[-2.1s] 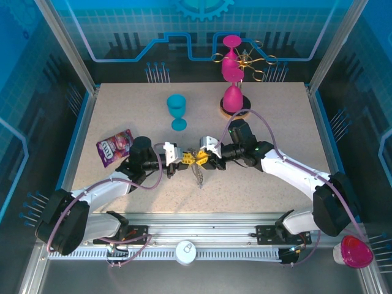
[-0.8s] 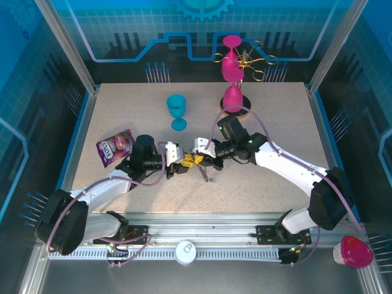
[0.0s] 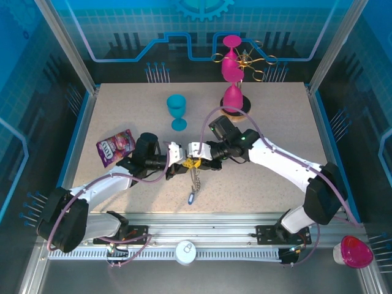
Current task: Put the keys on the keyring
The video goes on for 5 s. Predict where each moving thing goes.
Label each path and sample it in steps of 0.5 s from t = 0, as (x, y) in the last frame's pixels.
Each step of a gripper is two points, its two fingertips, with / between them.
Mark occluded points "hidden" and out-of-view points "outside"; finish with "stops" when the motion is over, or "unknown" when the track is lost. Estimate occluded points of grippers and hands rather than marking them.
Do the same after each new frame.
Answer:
large metal keyring holder: (195, 172) (194, 168) (196, 168) (196, 168) (199, 170) (205, 174) stops
key with blue tag: (192, 196) (191, 191) (193, 189) (195, 190) (194, 188) (192, 186) stops
key with yellow tag: (194, 164) (198, 163) (198, 162) (198, 162) (204, 166) (218, 176) (221, 178) stops
robot's left gripper: (194, 165)/(194, 166) (195, 161)/(195, 161) (196, 160)/(196, 160) (196, 162)/(196, 162) (194, 161)/(194, 164) (193, 163)/(193, 163) (188, 151)/(191, 156) (181, 144)/(186, 146) (179, 141)/(185, 143) stops
robot's right gripper: (196, 166)/(196, 163) (198, 167)/(198, 163) (198, 164)/(198, 160) (198, 163)/(198, 161) (197, 163)/(197, 163) (198, 161)/(198, 161) (214, 159)/(216, 157) (215, 169)/(220, 168) (214, 171)/(219, 170) (219, 171)/(220, 170) (220, 171)/(221, 171)

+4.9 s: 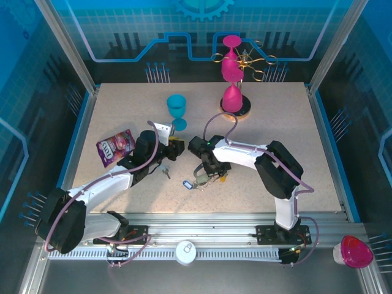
large metal keyring holder: (207, 173) (205, 169) (197, 163) (195, 162) (195, 163) (194, 165) (193, 166) stops
key with blue tag: (191, 186) (191, 186) (190, 181) (196, 184) (196, 187) (192, 190) (192, 191) (191, 192) (192, 192) (194, 196) (193, 187)
key with yellow tag: (221, 178) (221, 177) hidden hidden hidden hidden hidden hidden hidden hidden (194, 161)
robot's left gripper: (179, 140)/(184, 141) (178, 138)/(183, 141) (187, 139)/(189, 142) (188, 148)/(189, 152) (190, 156)/(191, 161) (191, 157)/(191, 161) (189, 156)/(190, 161) (189, 158)/(190, 162) (191, 162)/(191, 162) stops
robot's right gripper: (219, 171)/(221, 170) (217, 165)/(217, 165) (201, 153)/(201, 153) (195, 153)/(195, 153) (194, 153)/(194, 152) (193, 155)/(193, 155) (194, 155)/(194, 155) (192, 158)/(192, 158) (190, 160)/(190, 160) (195, 159)/(197, 151) (196, 165)/(196, 159)

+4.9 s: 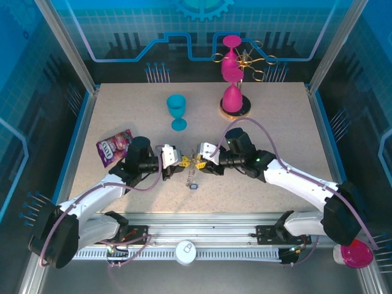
large metal keyring holder: (192, 167) (192, 170) (194, 170) (196, 171) (195, 171) (195, 174) (194, 175) (193, 169) (175, 162) (154, 154) (132, 147)
key with blue tag: (193, 186) (193, 191) (191, 192) (197, 194) (195, 195) (195, 195) (193, 197) (195, 191) (182, 181) (164, 171) (146, 160)
robot's left gripper: (190, 163)/(190, 163) (190, 163)/(190, 163) (193, 164)/(193, 164) (194, 164)/(194, 165) (194, 165)/(194, 165) (194, 166)/(194, 168) (193, 169)/(193, 169) (191, 164)/(191, 164) (169, 146)/(169, 146) (136, 136)/(136, 136) (124, 138)/(125, 138)
robot's right gripper: (197, 166)/(198, 159) (202, 164)/(203, 158) (199, 169)/(199, 164) (197, 168)/(197, 163) (196, 165)/(196, 164) (196, 167)/(196, 166) (195, 169)/(195, 168) (203, 159)/(206, 148) (198, 156)/(203, 149) (174, 163)/(180, 159) (165, 169)/(173, 166)

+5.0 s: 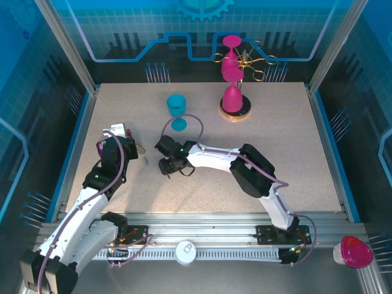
large metal keyring holder: (132, 147) (132, 146) (133, 146) (135, 147) (138, 147) (141, 147) stops
key with blue tag: (146, 160) (145, 159) (146, 159) (149, 161) (153, 161) (155, 162) stops
key with pale green tag: (165, 171) (168, 171) (180, 175) (193, 181) stops
robot's left gripper: (124, 138)/(125, 138) (124, 137)/(124, 137) (125, 137)/(125, 137) (129, 138)/(129, 138) (133, 138)/(133, 138) (136, 137)/(137, 137) stops
robot's right gripper: (165, 169)/(173, 166) (165, 167)/(172, 165) (178, 168)/(180, 168) (198, 176)/(200, 175) (200, 172)/(206, 168) (205, 183)/(206, 176) (200, 184)/(199, 176) (200, 185)/(199, 178) (200, 182)/(199, 178) stops

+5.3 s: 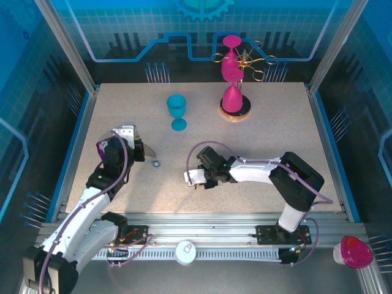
large metal keyring holder: (141, 149) (155, 152) (169, 155) (182, 159) (190, 161) (189, 163) stops
key with blue tag: (156, 164) (168, 171) (180, 178) (190, 184) (192, 183) (191, 185) (192, 185) (193, 184) (193, 185) (192, 186) (191, 188)
key with yellow tag: hidden hidden hidden (181, 149) (192, 153) stops
key with pale green tag: (196, 181) (199, 175) (201, 170) (203, 166) (201, 165) (193, 163) stops
robot's left gripper: (138, 139)/(138, 139) (138, 139)/(138, 139) (147, 138)/(147, 138) (179, 152)/(179, 152) (187, 155)/(187, 155) stops
robot's right gripper: (200, 180)/(199, 177) (200, 179)/(200, 179) (200, 166)/(200, 166) (205, 164)/(205, 164) (201, 165)/(201, 165) (194, 163)/(194, 162) (192, 158)/(192, 157) (193, 156)/(194, 156) (192, 157)/(192, 156) (195, 161)/(198, 154) (198, 160)/(198, 159)

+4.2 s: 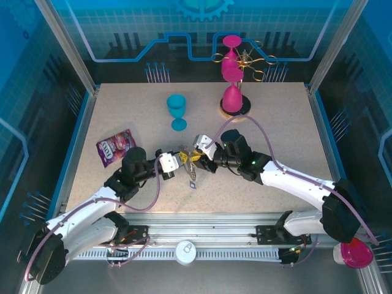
large metal keyring holder: (189, 163) (189, 165) (190, 166) (190, 168) (188, 170) (191, 168) (191, 168) (192, 169) stops
key with blue tag: (192, 184) (192, 186) (191, 188) (190, 190) (185, 192) (190, 190) (189, 191) (194, 193) (195, 194) stops
key with pale green tag: (191, 159) (192, 161) (193, 163) (194, 164) (192, 164) (194, 165) (192, 165) (192, 165) (192, 166) stops
robot's left gripper: (187, 157)/(187, 157) (186, 156)/(186, 156) (188, 159)/(188, 159) (189, 161)/(189, 161) (190, 162)/(190, 162) (190, 162)/(190, 162) (190, 162)/(190, 162) (190, 162)/(190, 162) (190, 161)/(190, 164) (190, 161)/(190, 165) (190, 165)/(190, 166)
robot's right gripper: (192, 159)/(194, 154) (200, 157)/(201, 152) (196, 162)/(196, 160) (195, 162)/(196, 160) (193, 162)/(193, 162) (194, 163)/(194, 159) (193, 164)/(193, 159) (192, 163)/(192, 160) (193, 163)/(193, 163) stops

